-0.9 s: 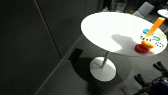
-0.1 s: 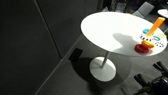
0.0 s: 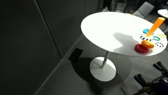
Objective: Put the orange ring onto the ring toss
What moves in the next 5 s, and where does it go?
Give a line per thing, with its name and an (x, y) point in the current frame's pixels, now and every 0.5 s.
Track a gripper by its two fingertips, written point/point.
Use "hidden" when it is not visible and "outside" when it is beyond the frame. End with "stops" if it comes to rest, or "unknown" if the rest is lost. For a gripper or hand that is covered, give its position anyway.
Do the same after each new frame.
gripper: outside outside outside/(160, 21) (164, 25)/(151, 28) (161, 28)/(148, 29) (161, 28)/(148, 29) (157, 32)/(144, 33) (153, 38)/(141, 38) (152, 42)/(140, 42) (149, 44)/(141, 44) (146, 44)/(144, 44)

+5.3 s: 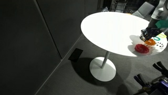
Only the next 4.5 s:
orange ring: (150, 42) (153, 35) (158, 26) (160, 22) (162, 19) (164, 17) (164, 18) (164, 19) (156, 27) (149, 35)
gripper: (146, 41)/(144, 41) (149, 34)/(147, 34) (153, 25)/(152, 25) (159, 17)/(157, 17) (162, 15)/(160, 15) (160, 16)/(158, 16) (159, 17)/(157, 17) (161, 18)/(158, 18) (167, 18)/(155, 18) (167, 18)/(153, 19)

